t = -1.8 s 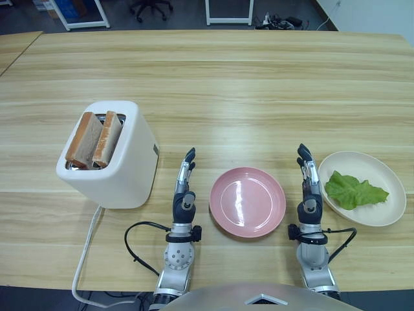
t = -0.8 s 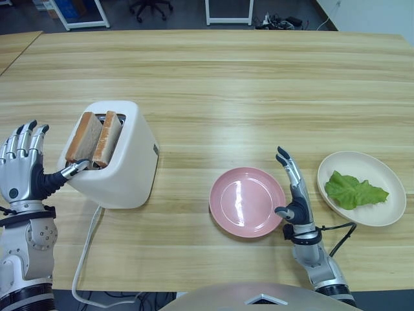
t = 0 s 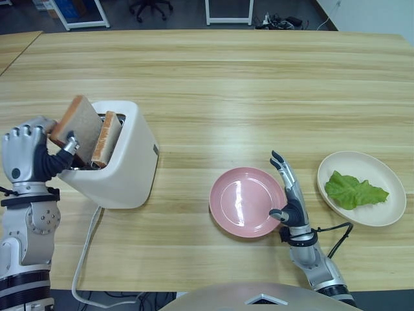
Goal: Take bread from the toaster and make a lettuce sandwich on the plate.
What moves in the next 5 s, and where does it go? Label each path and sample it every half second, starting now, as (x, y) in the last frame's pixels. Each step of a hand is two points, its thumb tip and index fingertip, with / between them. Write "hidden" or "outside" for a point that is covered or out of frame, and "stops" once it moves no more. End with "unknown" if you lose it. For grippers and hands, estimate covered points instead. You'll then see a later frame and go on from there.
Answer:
bread slice: (78, 131) (40, 65) (190, 163) (250, 208) (250, 212) (250, 213) (250, 213) (250, 213) (255, 211) stops
green lettuce leaf: (354, 190) (354, 190) (354, 190) (354, 190) (354, 190) (359, 192) (307, 200) (241, 211) (246, 205) stops
pink plate: (247, 202) (247, 202) (247, 202) (249, 212) (250, 216) (250, 216) (249, 216) (249, 216) (254, 213) stops
left robot hand: (71, 134)/(56, 123) (2, 77)/(0, 70) (172, 159)/(169, 148) (238, 197)/(234, 185) (239, 223)/(244, 179) (235, 227)/(241, 173) (226, 215)/(226, 161) (216, 202)/(210, 148) (212, 200)/(204, 145) (136, 173)/(89, 113) (117, 167)/(78, 125)
right robot hand: (269, 213)/(272, 151) (272, 208)/(278, 148) (335, 191)/(359, 140) (364, 191)/(396, 157) (356, 202)/(381, 174) (368, 203)/(378, 186) (322, 209)/(326, 194) (261, 216)/(259, 201) (261, 208)/(261, 193) (268, 214)/(269, 174) (286, 217)/(287, 171)

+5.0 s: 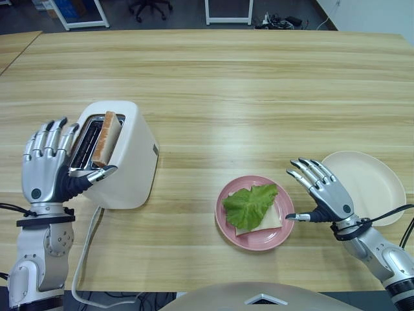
bread slice: (255, 211) (255, 211) (255, 211) (255, 211) (255, 211) (255, 210) (254, 208) (256, 205) (257, 199) (253, 190) (248, 181)
bread slice: (109, 141) (104, 138) (77, 111) (113, 125) (190, 166) (252, 199) (252, 202) (254, 201) (254, 193) (250, 184) (245, 175)
green lettuce leaf: (249, 205) (249, 205) (249, 205) (249, 205) (249, 205) (249, 205) (249, 204) (251, 201) (251, 195) (247, 187) (242, 178)
pink plate: (254, 213) (254, 213) (254, 213) (254, 213) (254, 213) (254, 212) (254, 210) (256, 207) (258, 200) (253, 192) (248, 183)
left robot hand: (117, 167)/(78, 125) (103, 148)/(91, 135) (63, 103)/(51, 96) (96, 109)/(86, 104) (176, 147)/(171, 142) (241, 179)/(238, 174) (243, 183)/(240, 176) (245, 190)/(238, 156) (233, 218)/(228, 188) (234, 231)/(234, 221) (249, 226)/(251, 217)
right robot hand: (286, 217)/(287, 171) (282, 220)/(283, 174) (281, 220)/(284, 174) (279, 222)/(281, 173) (277, 226)/(276, 171) (275, 232)/(269, 174) (270, 247)/(255, 196) (267, 251)/(248, 206) (264, 208)/(256, 187) (260, 199)/(258, 192) (256, 226)/(254, 217)

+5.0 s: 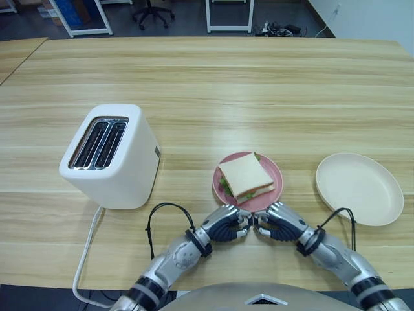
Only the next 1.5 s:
bread slice: (248, 181) (239, 155) (238, 149) (238, 148)
bread slice: (245, 175) (237, 149) (236, 143) (236, 142)
green lettuce leaf: (242, 178) (234, 152) (233, 146) (234, 145)
pink plate: (248, 183) (240, 156) (238, 150) (239, 149)
left robot hand: (249, 226)/(251, 217) (235, 190)/(236, 181) (207, 189)/(204, 153) (188, 194)/(182, 138)
right robot hand: (256, 226)/(254, 217) (248, 189)/(247, 180) (275, 188)/(277, 150) (298, 193)/(301, 133)

